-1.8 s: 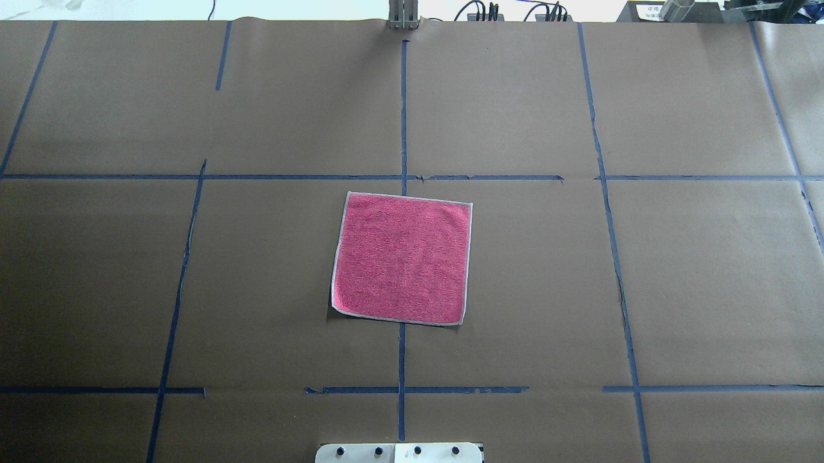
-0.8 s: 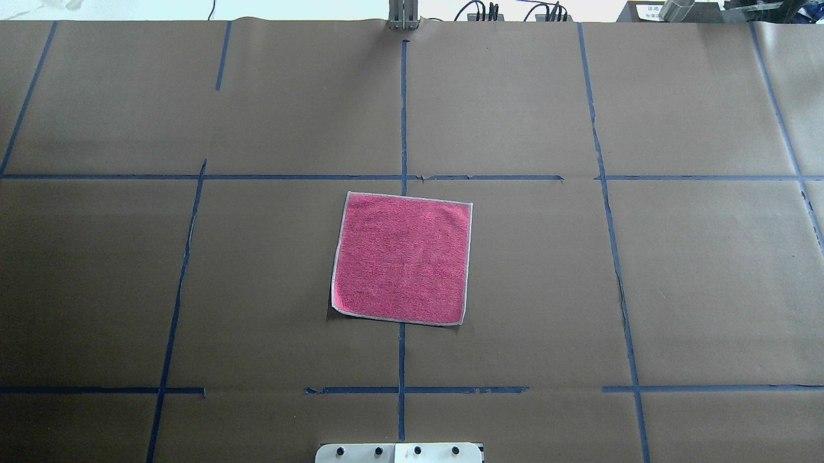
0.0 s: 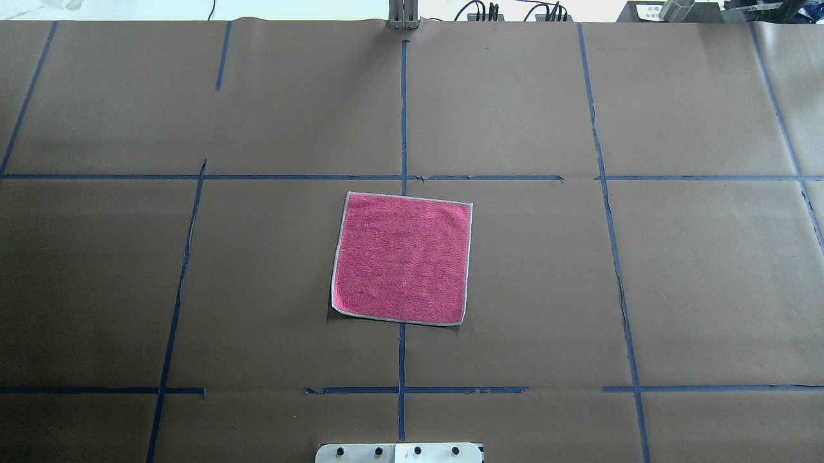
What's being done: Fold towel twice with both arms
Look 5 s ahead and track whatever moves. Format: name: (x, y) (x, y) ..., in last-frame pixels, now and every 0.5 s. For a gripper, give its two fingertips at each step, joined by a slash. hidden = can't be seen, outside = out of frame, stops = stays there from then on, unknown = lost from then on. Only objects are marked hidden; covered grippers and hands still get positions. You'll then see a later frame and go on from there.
robot's left gripper: outside outside/(50, 162) (169, 214)/(224, 202) (264, 276)/(315, 260) (316, 301)/(357, 286) (325, 303)/(352, 292) (328, 304)/(349, 296) (335, 302)/(343, 299) (333, 304)/(334, 304) stops
robot's right gripper: outside outside outside (719, 132)/(768, 137) (664, 150)/(716, 158) (644, 153)/(694, 164) (641, 154)/(691, 166) (641, 155)/(691, 166) (626, 167)/(676, 179) (554, 212)/(603, 231) (467, 279)/(513, 302)

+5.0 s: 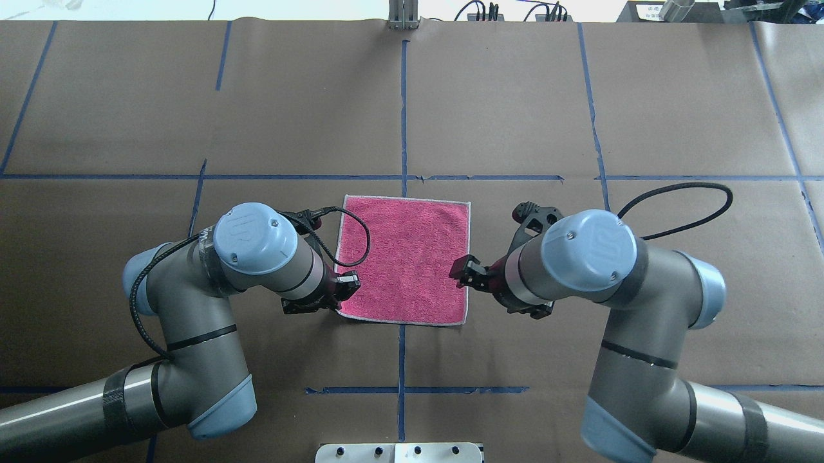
pink and gray towel: (403, 260) (403, 260) (403, 260) (403, 260) (403, 260) (403, 258) (404, 249) (404, 240) (404, 233) (404, 228) (403, 225)
robot's left gripper: (336, 307)/(337, 307) (338, 306)/(339, 306) (339, 306)/(339, 306) (338, 307)/(338, 306) (338, 307)/(339, 306) (338, 305)/(339, 305) (339, 283)/(340, 283) (340, 258)/(341, 258) (348, 237)/(348, 237) (345, 227)/(345, 227) (342, 221)/(343, 220)
robot's right gripper: (463, 283)/(509, 305) (440, 308)/(484, 328) (443, 310)/(480, 326) (453, 309)/(475, 319) (460, 315)/(468, 319) (464, 311)/(464, 311) (470, 286)/(470, 286) (471, 258)/(471, 258) (463, 235)/(464, 236) (462, 213)/(462, 213) (455, 199)/(456, 200)

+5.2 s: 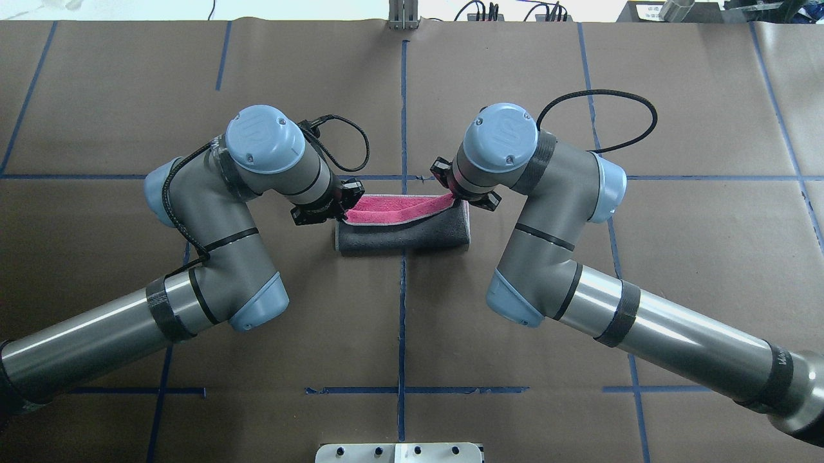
pink and gray towel: (403, 224) (407, 220) (409, 217) (409, 215) (409, 215) (409, 215) (409, 215) (409, 215) (410, 215) (414, 214) (430, 208)
robot's left gripper: (343, 218)/(343, 218) (340, 208)/(352, 201) (315, 186)/(354, 163) (325, 191)/(365, 167) (342, 235)/(378, 209) (344, 258)/(375, 234) (350, 261)/(371, 245) (342, 253)/(362, 238) (344, 248)/(356, 239) (358, 243)/(358, 243) (393, 220)/(394, 220)
robot's right gripper: (457, 196)/(457, 196) (461, 189)/(462, 190) (472, 164)/(494, 180) (478, 136)/(516, 161) (500, 114)/(541, 137) (517, 104)/(558, 128) (519, 103)/(560, 127) (522, 105)/(563, 129) (523, 106)/(564, 129) (533, 103)/(574, 127) (584, 119)/(629, 136)

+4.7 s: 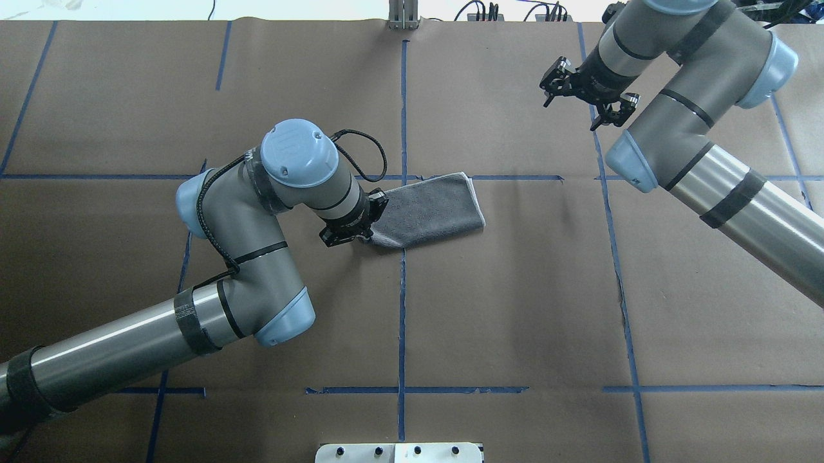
pink and gray towel: (420, 212) (438, 206) (447, 205) (456, 204) stops
robot's left gripper: (367, 236)/(367, 235) (418, 210)/(419, 209) (466, 191)/(466, 190) (487, 191)/(488, 190) (491, 193)/(494, 191) (468, 178)/(506, 147) (367, 158)/(412, 128) (175, 156)/(232, 140) outside/(32, 121) outside outside
robot's right gripper: (549, 107)/(592, 128) (608, 127)/(654, 142) (640, 137)/(686, 149) (644, 138)/(690, 150) (645, 140)/(691, 151) (649, 140)/(696, 152) (690, 140)/(738, 147) (787, 146)/outside outside outside outside

